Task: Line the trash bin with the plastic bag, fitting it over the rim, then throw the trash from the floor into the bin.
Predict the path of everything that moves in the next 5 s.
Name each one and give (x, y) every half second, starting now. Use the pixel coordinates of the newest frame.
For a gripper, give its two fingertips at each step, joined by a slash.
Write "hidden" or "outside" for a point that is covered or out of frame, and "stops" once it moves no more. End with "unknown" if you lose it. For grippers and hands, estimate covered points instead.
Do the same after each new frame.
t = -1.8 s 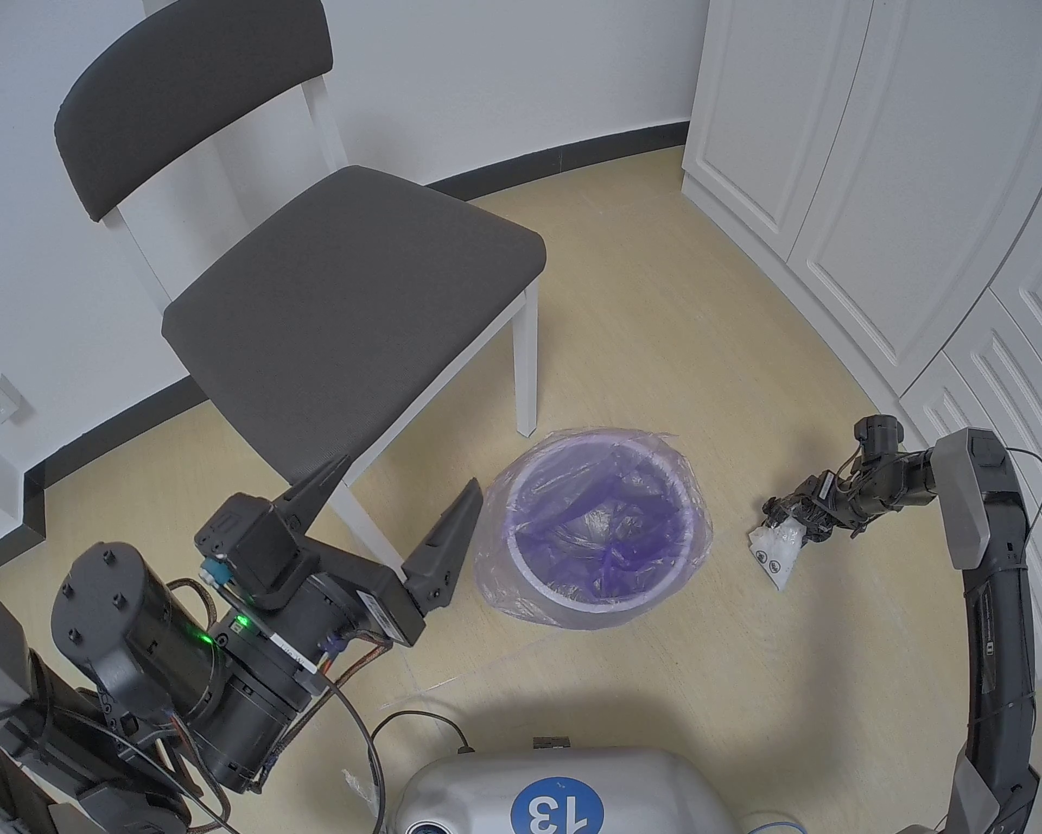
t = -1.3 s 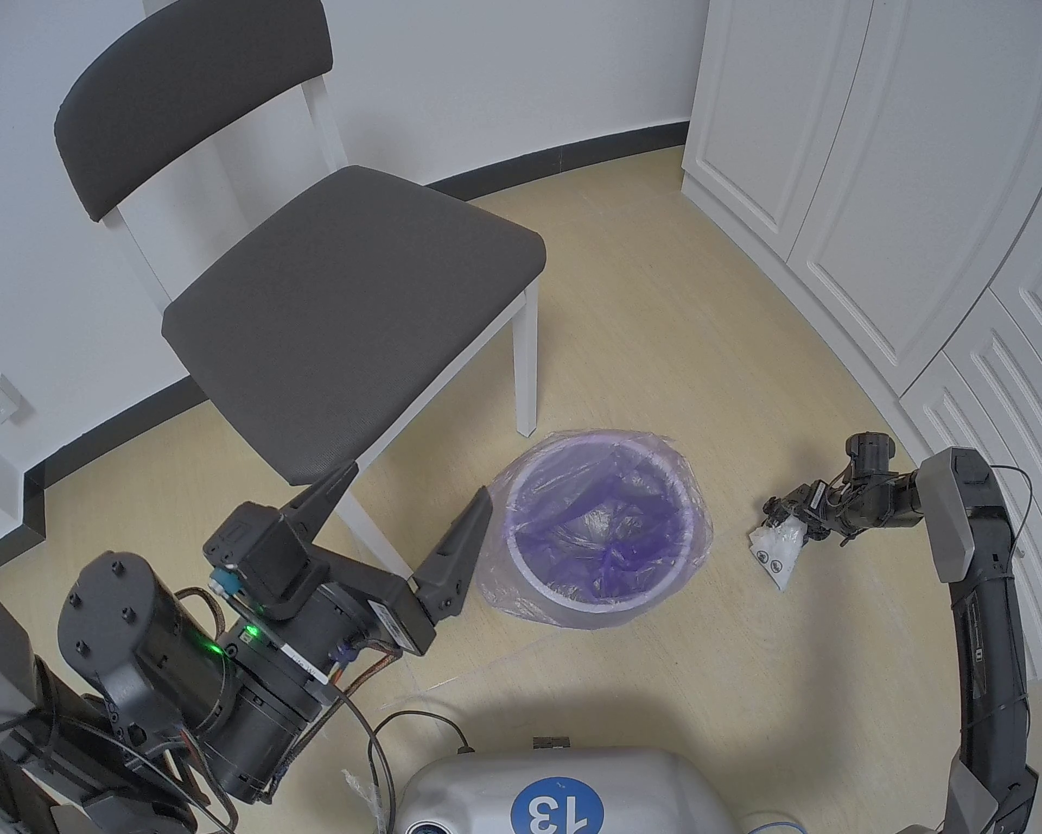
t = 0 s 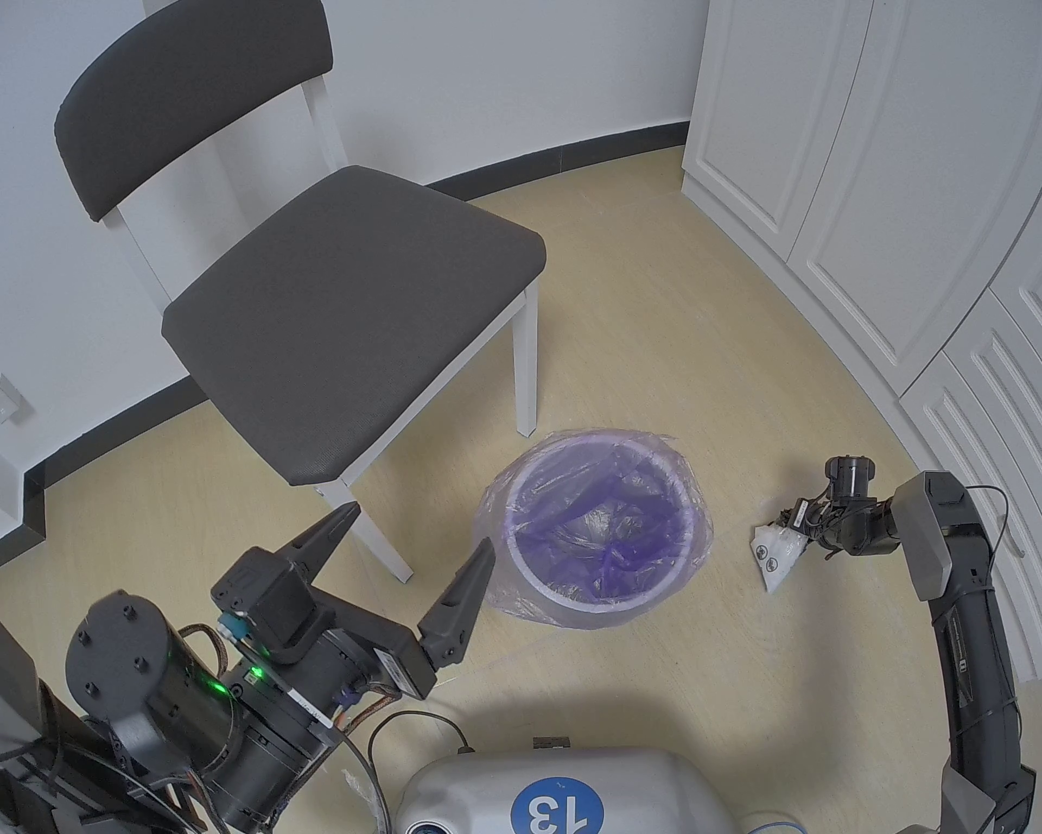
crumpled black plastic: (808, 521) (808, 484) (809, 447) (708, 365) (639, 388) (606, 430) (612, 467) (615, 484) (608, 460) (605, 461) (602, 488)
white plastic wrapper: (778, 554) (782, 520) (786, 486) (690, 432) (625, 456) (593, 497) (601, 529) (604, 541) (592, 517) (584, 514) (587, 535)
robot's left gripper: (361, 514)/(489, 556) (310, 514)/(431, 563) (284, 516)/(400, 564) (253, 500)/(369, 548) (230, 511)/(340, 567) (221, 514)/(330, 571) stops
robot's right gripper: (805, 516)/(808, 517) (819, 486)/(823, 488) (818, 447)/(822, 448) (707, 365)/(713, 365) (634, 393)/(640, 392) (605, 441)/(611, 439) (618, 474)/(624, 472) (617, 485)/(623, 483) (604, 432)/(609, 431) (601, 475)/(606, 474) (596, 491)/(601, 488)

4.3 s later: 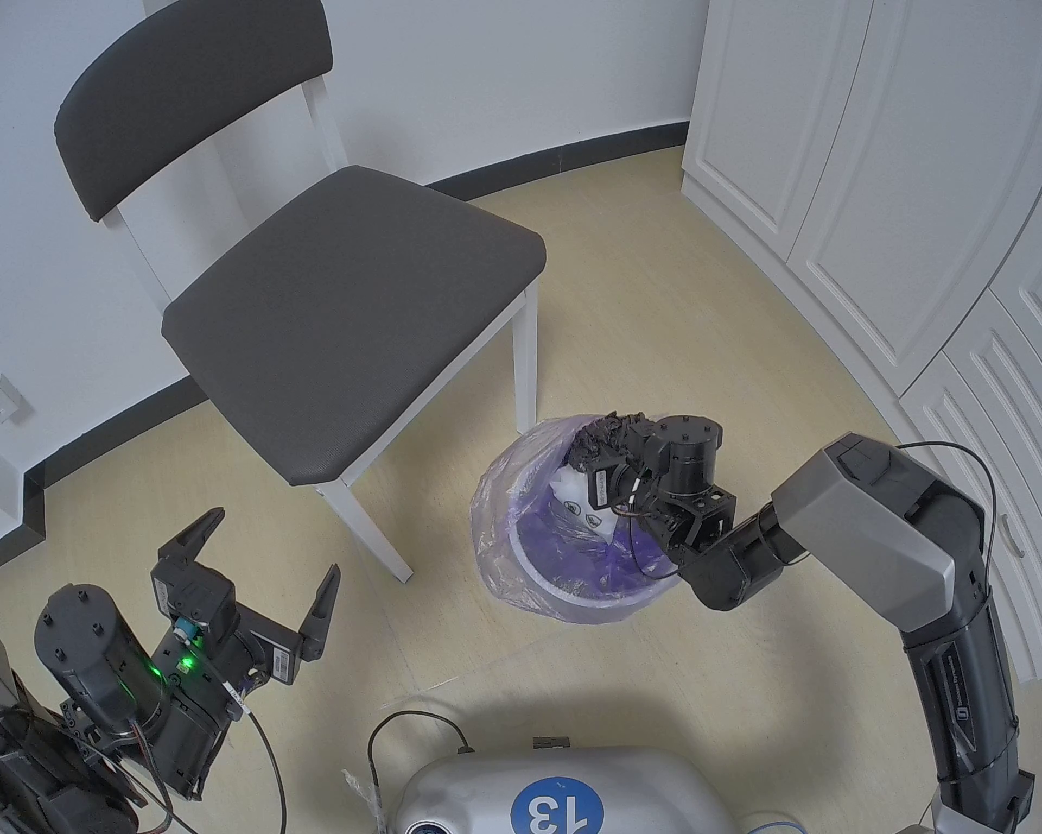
crumpled black plastic: (607, 443) (601, 489) (603, 488) (601, 490) (583, 504) (565, 518) stops
white plastic wrapper: (586, 500) (581, 534) (596, 536) (607, 539) (603, 545) (600, 551) stops
robot's left gripper: (227, 519)/(335, 578) (227, 519)/(335, 578) (225, 517)/(333, 575) (223, 515)/(332, 574) (222, 515)/(331, 573) (227, 519)/(335, 577) (369, 559)/(471, 626) (465, 530)/(545, 582) (446, 490)/(521, 526) (426, 484)/(500, 511) (413, 481)/(486, 505)
robot's right gripper: (604, 453)/(610, 452) (596, 491)/(602, 489) (589, 490)/(594, 486) (598, 494)/(603, 489) (573, 520)/(631, 467) (580, 501)/(640, 448) (683, 498)/(749, 458) (744, 483)/(813, 461) (761, 488)/(825, 472) (758, 492)/(821, 477) (755, 497)/(818, 482)

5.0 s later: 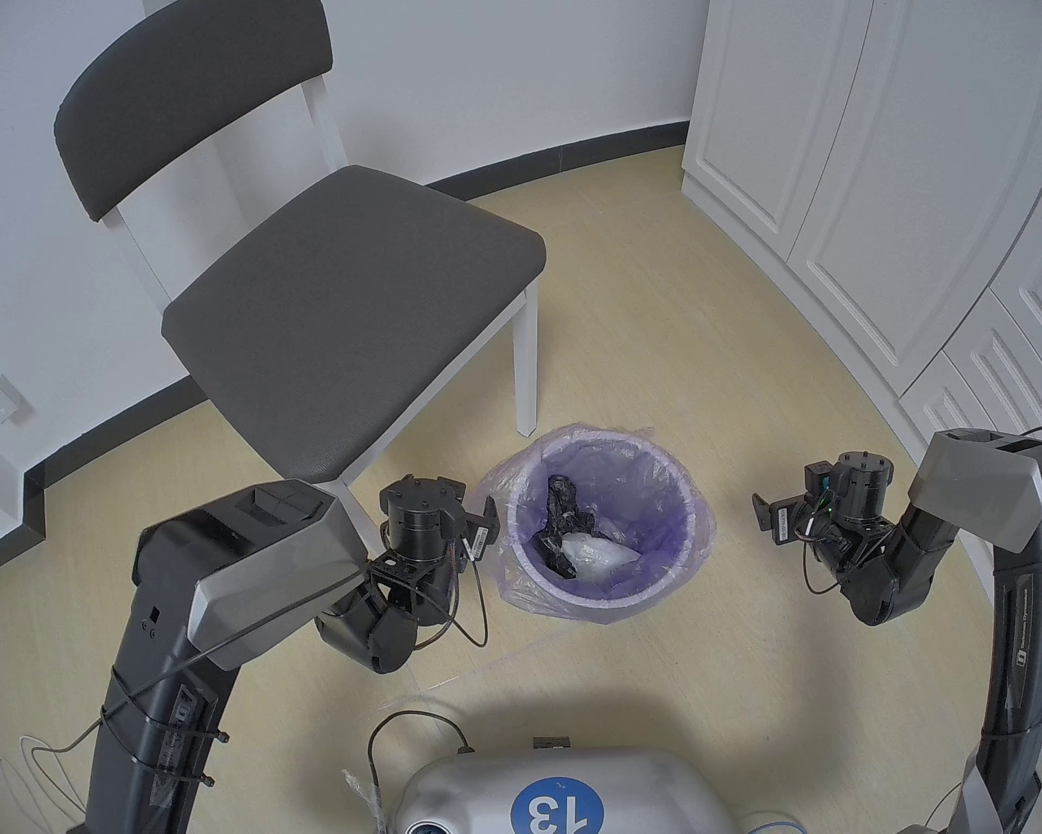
robot's left gripper: (413, 481)/(486, 505) (407, 492)/(478, 516) (414, 501)/(482, 526) (439, 518)/(502, 547) (411, 519)/(477, 545) (386, 521)/(455, 546) (377, 519)/(447, 544) (380, 523)/(450, 548) (389, 531)/(458, 557) (393, 535)/(462, 562) (392, 541)/(461, 567)
robot's right gripper: (755, 497)/(818, 482) (753, 503)/(815, 488) (750, 509)/(812, 492) (739, 537)/(798, 515) (717, 535)/(770, 506) (729, 538)/(758, 493) (712, 519)/(738, 472) (695, 534)/(720, 488) (708, 502)/(709, 500) (702, 525)/(714, 500) (679, 565)/(700, 515)

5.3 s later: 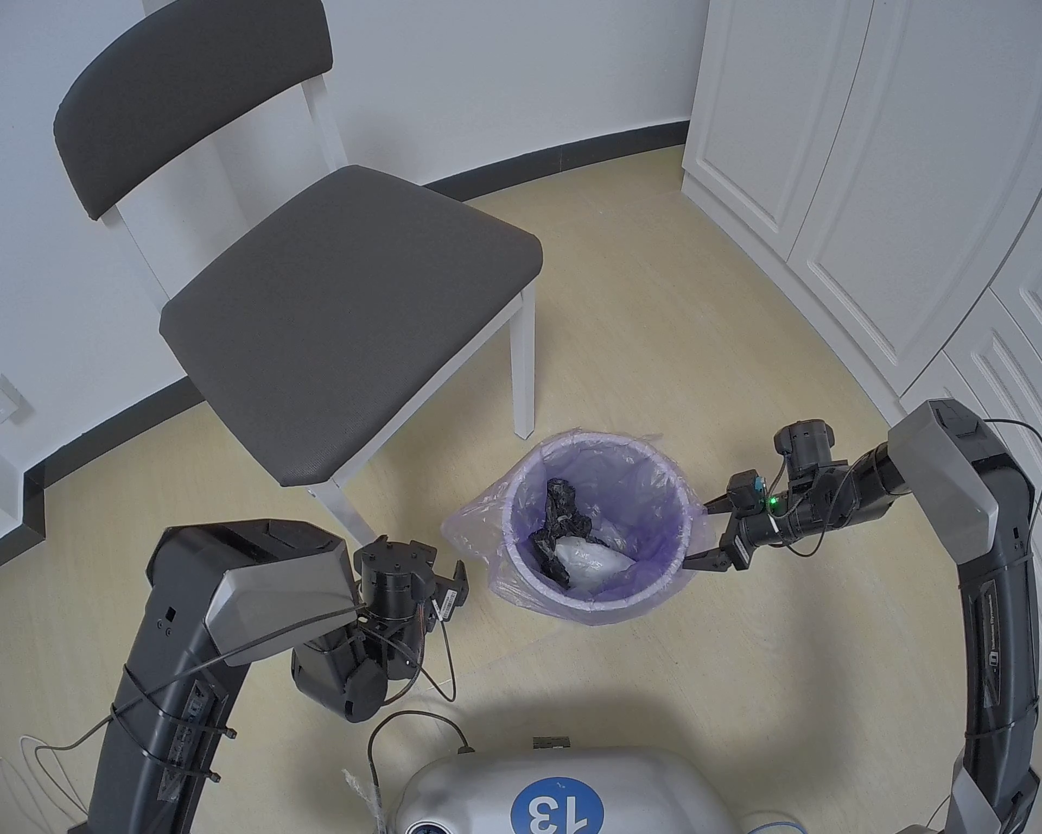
crumpled black plastic: (558, 529) (560, 529) (568, 541) (572, 546) stops
white plastic wrapper: (591, 562) (594, 562) (609, 564) stops
robot's left gripper: (390, 542)/(460, 569) (393, 543)/(463, 570) (400, 544)/(470, 571) (408, 548)/(478, 577) (409, 550)/(479, 578) (403, 556)/(473, 585) (388, 569)/(460, 600) (414, 570)/(490, 608) (441, 555)/(514, 602) (458, 543)/(510, 606) (482, 562)/(525, 623)
robot's right gripper: (679, 559)/(696, 518) (704, 524)/(705, 522) (711, 493)/(712, 491) (690, 500)/(691, 498) (687, 509)/(688, 507) (680, 538)/(703, 495) (709, 541)/(733, 495) (749, 530)/(777, 477) (766, 504)/(808, 446) (769, 538)/(804, 475) (785, 549)/(810, 483)

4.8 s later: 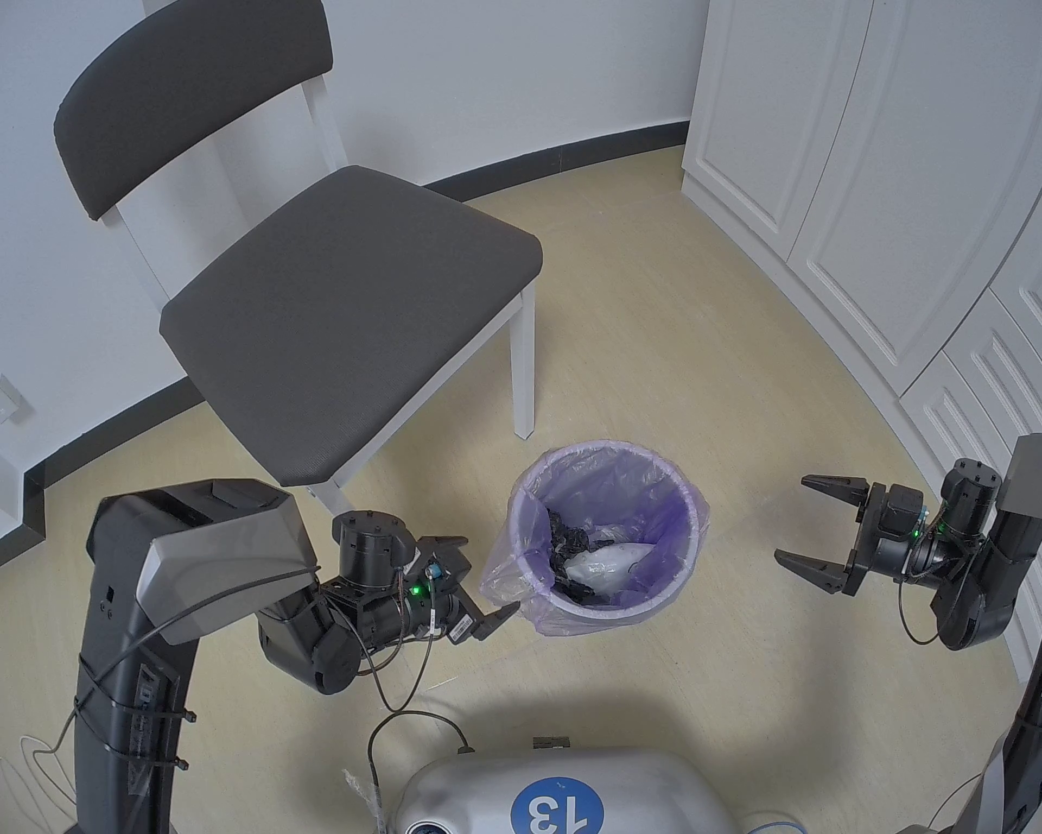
robot's left gripper: (472, 555)/(517, 617) (491, 557)/(532, 619) (510, 572)/(512, 575) (511, 557)/(513, 559) (508, 550)/(510, 553) (520, 536)/(523, 538) (517, 546)/(520, 548) (491, 519)/(532, 563) (446, 515)/(487, 564) (412, 514)/(452, 568) (410, 505)/(454, 564)
robot's right gripper: (781, 552)/(806, 485) (788, 547)/(813, 483) (784, 551)/(809, 488) (774, 561)/(799, 502) (769, 570)/(794, 513) (766, 574)/(790, 519) stops

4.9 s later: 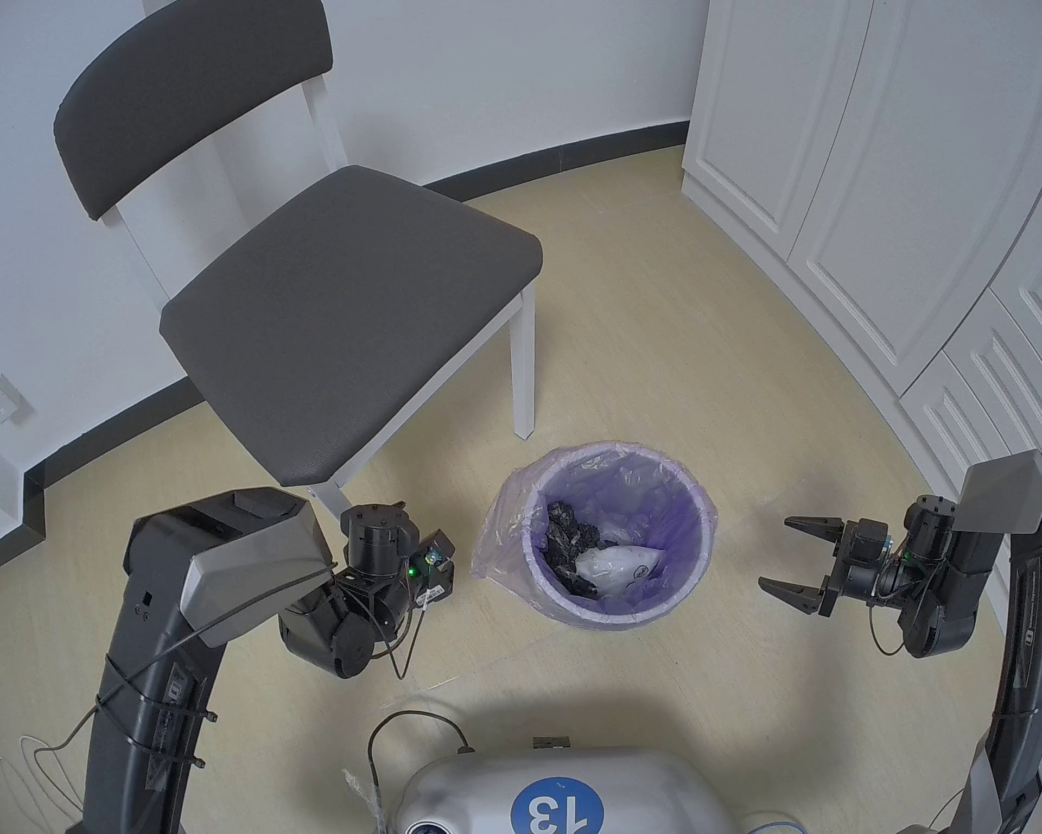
robot's left gripper: (407, 510)/(450, 568) (453, 496)/(500, 561) (462, 487)/(510, 551) (460, 505)/(505, 561) (451, 520)/(497, 576) (456, 470)/(510, 530) (449, 464)/(503, 518) (446, 492)/(498, 543) (410, 497)/(465, 546) (426, 485)/(488, 544) (449, 423)/(531, 495)
robot's right gripper: (764, 579)/(788, 525) (765, 577)/(790, 522) (766, 577)/(790, 521) (768, 575)/(792, 521) (768, 576)/(792, 522) (770, 574)/(794, 519) (780, 542)/(808, 494) (810, 444)/(851, 417) (840, 390)/(896, 377) (839, 401)/(896, 383) (844, 400)/(906, 378)

